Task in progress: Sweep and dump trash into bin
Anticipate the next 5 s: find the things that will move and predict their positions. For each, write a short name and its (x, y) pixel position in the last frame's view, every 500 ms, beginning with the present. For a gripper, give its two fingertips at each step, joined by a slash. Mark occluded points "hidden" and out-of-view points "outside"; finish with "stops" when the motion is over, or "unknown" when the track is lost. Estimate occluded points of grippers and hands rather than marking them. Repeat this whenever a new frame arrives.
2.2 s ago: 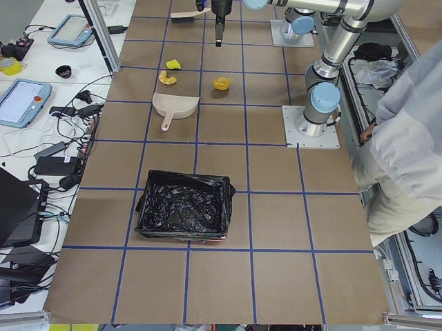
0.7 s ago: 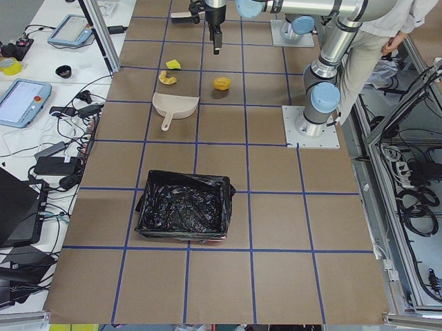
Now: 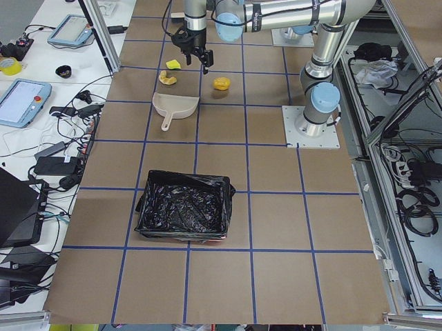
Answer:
left gripper: (206, 74)/(189, 65) (198, 84)/(180, 77) (190, 94)/(170, 90) (184, 103)/(163, 100) (180, 108)/(160, 106) (176, 113)/(158, 111) (174, 117)/(159, 115) (172, 121)/(162, 119) (169, 120)/(163, 119) (166, 118)/(160, 116) (164, 115)/(157, 113)

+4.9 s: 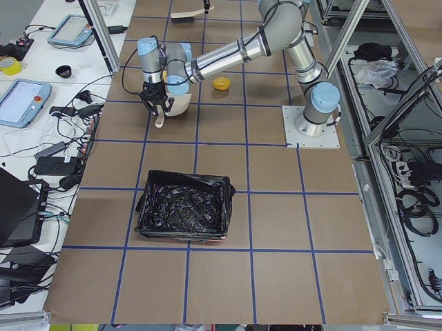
beige dustpan: (167, 104) (165, 100) (163, 97) (165, 94) (167, 91) (169, 89) (171, 87) (171, 85) (172, 83) (173, 85) (174, 88)
beige hand brush with black bristles: (188, 15) (186, 13) (184, 11) (182, 18) (180, 27) (181, 41) (183, 52) (185, 61) (187, 71) (190, 68) (194, 59)
left gripper: (164, 116)/(157, 114) (163, 111)/(157, 110) (163, 107)/(156, 106) (164, 104)/(157, 103) (166, 101)/(159, 100) (168, 99)/(161, 98) (169, 97)/(162, 96) (169, 95)/(162, 94) (170, 92)/(163, 92) (169, 94)/(163, 94) (169, 99)/(162, 97)
right gripper: (207, 14)/(207, 10) (205, 13)/(205, 9) (203, 11)/(203, 8) (200, 19)/(200, 15) (198, 28)/(198, 24) (199, 41)/(199, 37) (201, 52)/(201, 48) (203, 62)/(202, 58) (205, 72)/(204, 67) (207, 68)/(206, 64) (210, 58)/(209, 54)

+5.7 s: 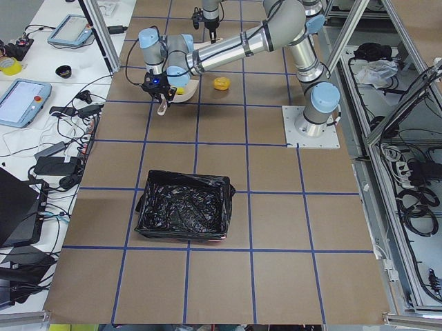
beige dustpan: (175, 92) (191, 99) (205, 103) (216, 103) (218, 103) (217, 101) (216, 100) (215, 95) (214, 90) (213, 84) (211, 81)
beige hand brush with black bristles: (198, 47) (208, 46) (218, 48) (226, 55) (229, 59) (229, 62) (229, 64) (228, 66) (227, 68) (226, 69) (225, 63)
yellow and green sponge: (178, 90) (193, 97) (207, 101) (217, 101) (220, 101) (219, 99) (218, 98) (216, 93) (215, 88) (214, 82) (213, 78)
curved croissant piece: hidden hidden (200, 104) (211, 104) (214, 103) (214, 102) (213, 101) (213, 96) (212, 90) (211, 85) (213, 83)
left gripper: (168, 104)/(161, 103) (184, 111)/(177, 110) (200, 116)/(193, 115) (215, 116)/(208, 116) (221, 115)/(214, 115) (221, 112)/(214, 112) (222, 109)/(215, 110) (218, 104)/(211, 104) (215, 98)/(208, 98) (211, 92)/(204, 92) (209, 90)/(202, 90)
right gripper: (213, 44)/(213, 40) (225, 45)/(224, 41) (235, 48)/(235, 44) (242, 55)/(242, 51) (244, 59)/(244, 55) (244, 62)/(244, 58) (244, 64)/(244, 60) (244, 66)/(244, 62) (244, 69)/(244, 65) (244, 70)/(244, 66) (243, 63)/(243, 58)

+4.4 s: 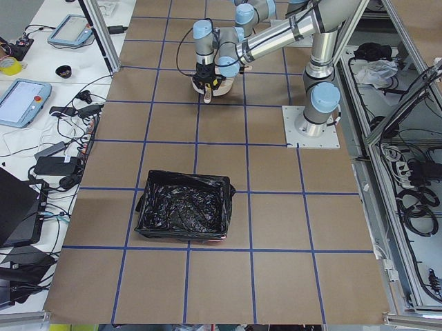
beige dustpan: (213, 85) (211, 81) (210, 81) (207, 84) (199, 98) (191, 112) (187, 126) (185, 145) (186, 172) (186, 198) (181, 212)
beige hand brush with black bristles: (226, 70) (225, 64) (222, 53) (216, 41) (203, 26) (189, 10) (186, 7) (186, 10) (186, 12) stops
yellow and green sponge: (214, 83) (213, 78) (213, 78) (210, 81) (203, 94) (195, 107) (191, 121) (189, 139) (191, 165) (191, 189) (187, 203)
curved croissant piece: (211, 85) (213, 84) (212, 84) (209, 87) (203, 100) (196, 114) (193, 129) (191, 148) (192, 175) (192, 200) (188, 214)
oval orange-yellow bun: hidden hidden hidden hidden hidden (182, 106) (178, 117) (175, 135) (176, 160) (175, 184) (171, 198)
left gripper: (211, 92)/(204, 92) (209, 91)/(202, 90) (207, 92)/(201, 91) (204, 97)/(197, 96) (195, 113)/(188, 112) (186, 129)/(179, 127) (180, 147)/(172, 145) (177, 169)/(168, 167) (177, 199)/(168, 197) (176, 227)/(167, 225) (171, 243)/(162, 241)
right gripper: (244, 71)/(244, 67) (243, 64)/(243, 59) (240, 53)/(240, 49) (235, 40)/(235, 36) (223, 24)/(223, 20) (211, 8)/(210, 4) (206, 5)/(205, 2) (204, 8)/(203, 5) (204, 12)/(203, 8) stops

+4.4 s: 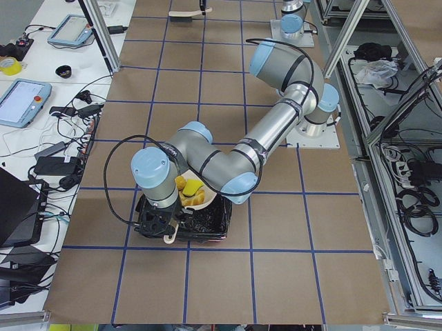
beige dustpan: (186, 196) (182, 210) (180, 220) (182, 221) (184, 221) (184, 212) (183, 203) (182, 194) (174, 169) (166, 145) (159, 121)
yellow and green sponge: (192, 187) (187, 201) (185, 209) (186, 206) (188, 204) (185, 208) (182, 212) (179, 215) stops
curved croissant piece: (193, 199) (189, 213) (186, 220) (188, 215) (189, 210) (187, 209) (184, 207) stops
oval orange-yellow bun: (176, 183) (171, 196) (169, 204) (171, 200) (173, 196) hidden hidden hidden hidden hidden (166, 190)
left gripper: (177, 226)/(168, 223) (172, 241)/(162, 239) (169, 249)/(160, 247) (171, 244)/(162, 242) (173, 239)/(163, 236) (170, 229)/(160, 226) (167, 218)/(157, 215) (164, 207)/(154, 204) (158, 184)/(149, 181) (152, 160)/(144, 158) (146, 137)/(140, 135)

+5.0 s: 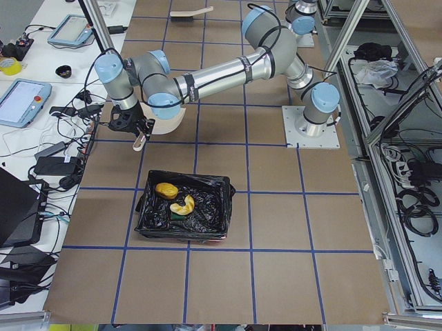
beige dustpan: (159, 121) (162, 116) (166, 110) (168, 107) stops
left gripper: (146, 137)/(139, 135) (152, 130)/(145, 129) (157, 123)/(151, 122) (162, 120)/(155, 118) (165, 119)/(158, 117) (167, 120)/(158, 119) (169, 120)/(157, 119) (163, 115)/(148, 111) (157, 110)/(139, 103) (152, 104)/(133, 95) (160, 89)/(148, 81)

